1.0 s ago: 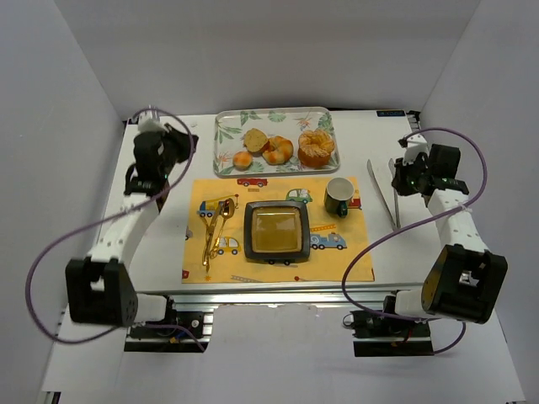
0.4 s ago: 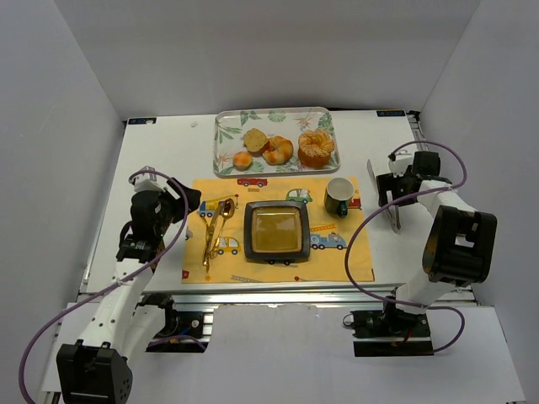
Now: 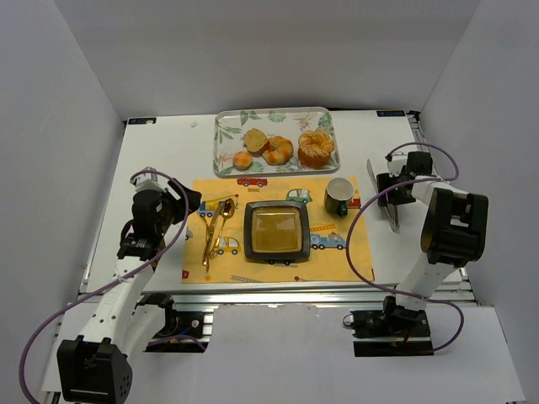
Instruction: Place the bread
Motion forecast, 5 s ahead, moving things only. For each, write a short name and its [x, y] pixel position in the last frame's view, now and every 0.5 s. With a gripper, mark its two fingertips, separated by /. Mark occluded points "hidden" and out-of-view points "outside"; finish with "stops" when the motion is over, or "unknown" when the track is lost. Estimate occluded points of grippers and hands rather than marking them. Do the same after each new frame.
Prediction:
metal tongs: [386, 193] [384, 178] [341, 116] [333, 132] [332, 145] [334, 149] [335, 153] [335, 154] [335, 146] [334, 155] [333, 184]
large round orange bread: [316, 148] [316, 148] [316, 148] [316, 148] [316, 148] [316, 148] [316, 148] [314, 149] [307, 148] [299, 156] [290, 185]
robot's right gripper: [380, 203]/[397, 201] [384, 189]/[389, 187] [341, 128]/[348, 125] [335, 140]/[344, 135] [336, 154]/[344, 146] [337, 159]/[345, 150] [338, 164]/[343, 157] [339, 160]/[342, 156] [338, 152]/[341, 148] [337, 161]/[340, 157] [336, 201]/[338, 196]

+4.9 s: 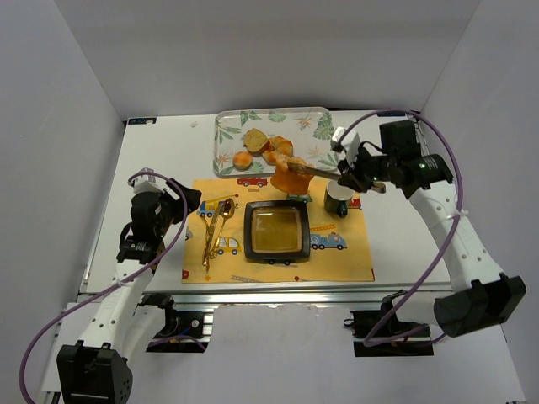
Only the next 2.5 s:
metal tongs: [334, 176] [327, 212] [319, 218] [352, 168] [372, 175] [384, 193]
large round orange bread: [292, 175] [284, 216] [273, 236] stops
robot's left gripper: [182, 202]/[198, 191] [182, 201]/[198, 191] [182, 200]/[198, 190] [198, 194]/[198, 194] [222, 205]/[235, 202] [238, 219]/[253, 218]
robot's right gripper: [338, 181]/[340, 176] [331, 217]/[333, 212] [324, 224]/[326, 215] [345, 173]/[347, 171] [385, 195]/[396, 196] [391, 175]/[418, 173]

